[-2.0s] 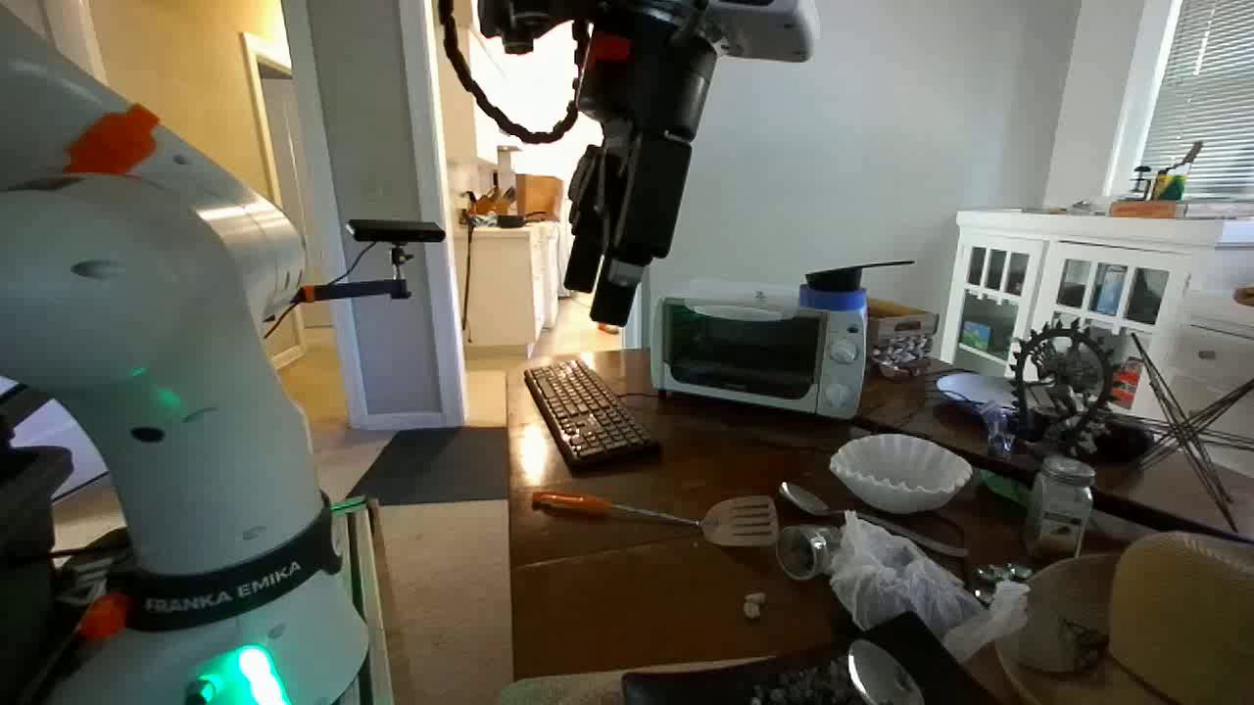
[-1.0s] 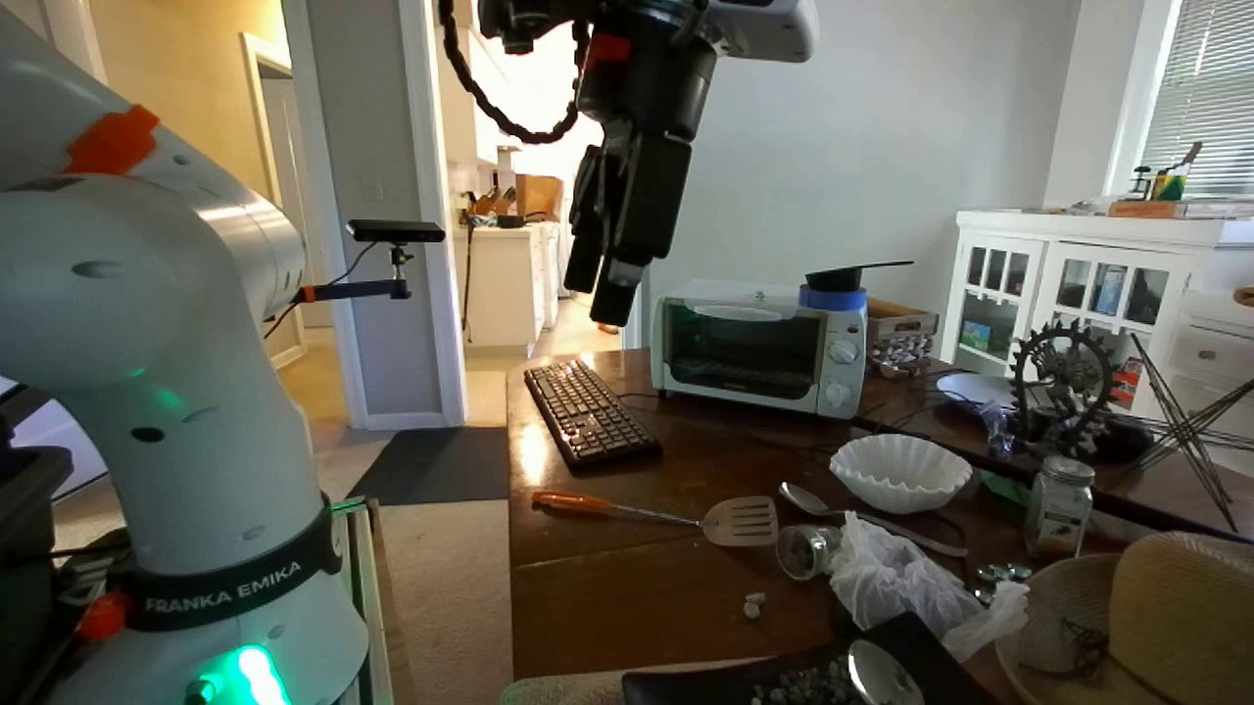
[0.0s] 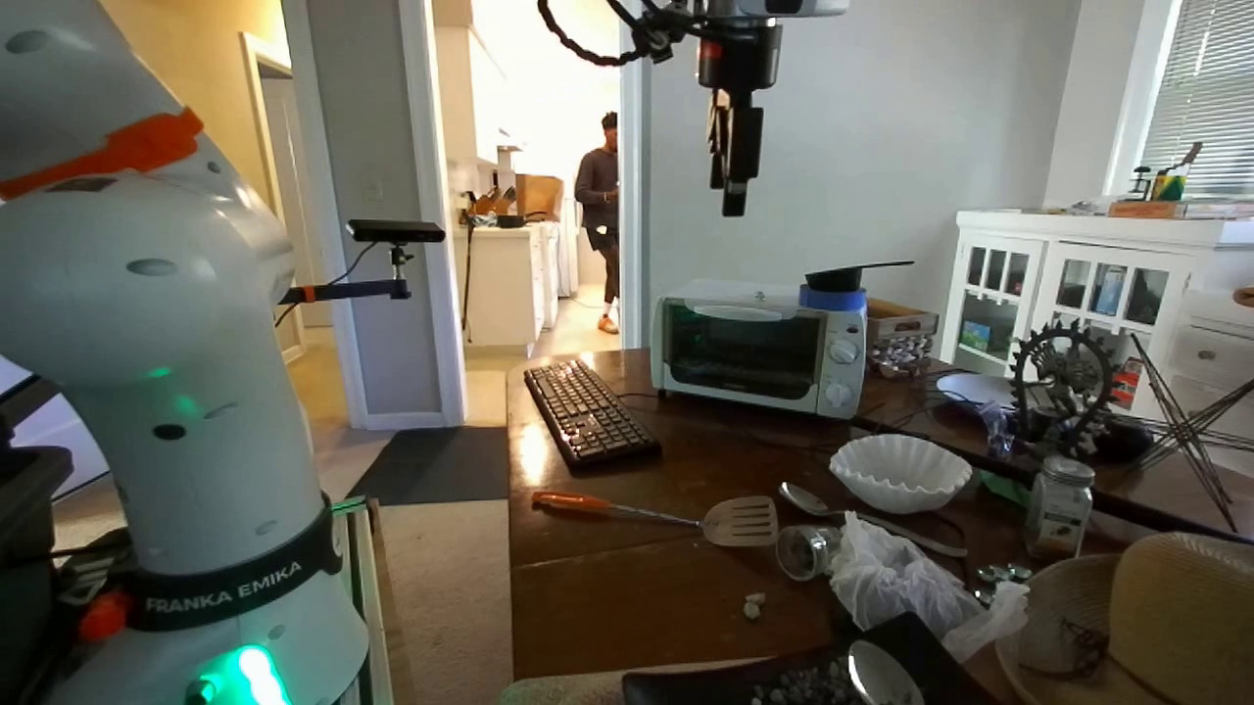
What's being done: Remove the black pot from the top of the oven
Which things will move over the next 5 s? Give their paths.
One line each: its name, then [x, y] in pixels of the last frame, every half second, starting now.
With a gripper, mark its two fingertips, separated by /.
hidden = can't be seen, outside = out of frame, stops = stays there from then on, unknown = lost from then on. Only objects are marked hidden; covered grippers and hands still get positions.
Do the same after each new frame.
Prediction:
gripper: [734, 217]/[720, 192] [833, 201]/[825, 165] [853, 212]/[852, 173] [854, 211]/[853, 171] [853, 225]/[854, 185] [860, 251]/[865, 210] [875, 216]/[881, 183] [883, 228]/[892, 199] [886, 231]/[895, 203] [878, 231]/[891, 207] [882, 251]/[897, 229]

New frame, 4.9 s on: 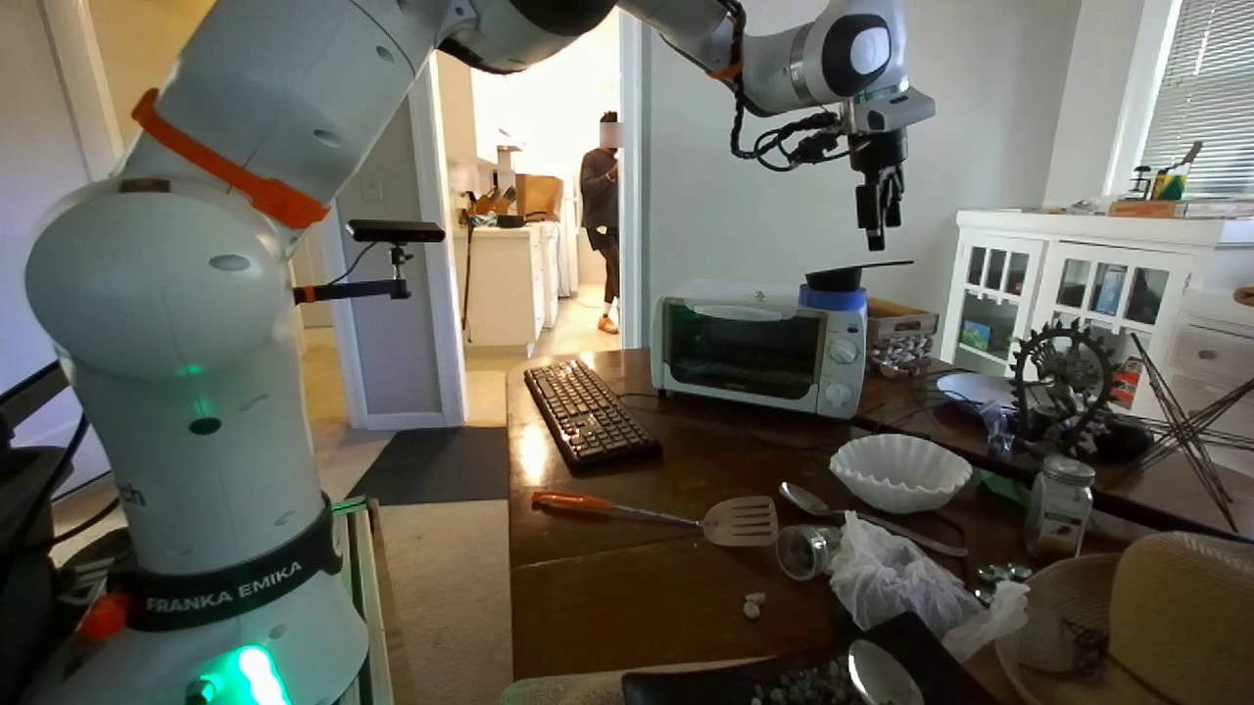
small black pot with long handle: [844, 276] [844, 276] [844, 276] [847, 264] [849, 253] [852, 242] [856, 235] [861, 228] [852, 268] [838, 332] [809, 359]
gripper: [881, 249]/[895, 227] [885, 261]/[899, 240] [884, 270]/[898, 252] [888, 279]/[897, 268] [893, 264]/[894, 263] [902, 230]/[903, 229] [952, 213]/[953, 211] [939, 228]/[940, 225] [912, 278]/[912, 274] [908, 365]/[909, 361] [909, 364]/[910, 360]

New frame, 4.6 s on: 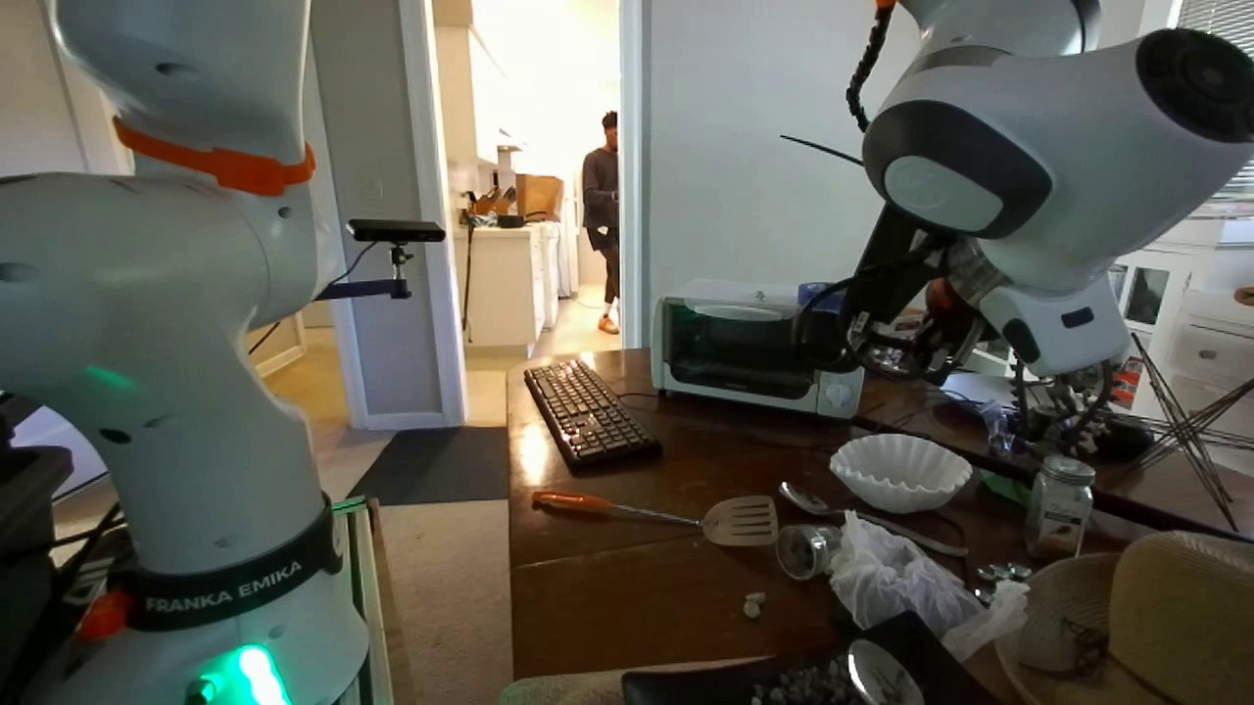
small black pot with long handle: [835, 345] [803, 362] [772, 380] [743, 398] [725, 418] [718, 440] [725, 453] [735, 464] stops
gripper: [906, 365]/[908, 361] [905, 363]/[907, 359] [844, 384]/[845, 380] [804, 414]/[804, 411] [784, 426]/[784, 423] [775, 445]/[775, 441] [771, 456]/[771, 452] [776, 457]/[777, 436] [779, 473]/[782, 415] [777, 418]/[781, 352] [785, 387]/[775, 328]

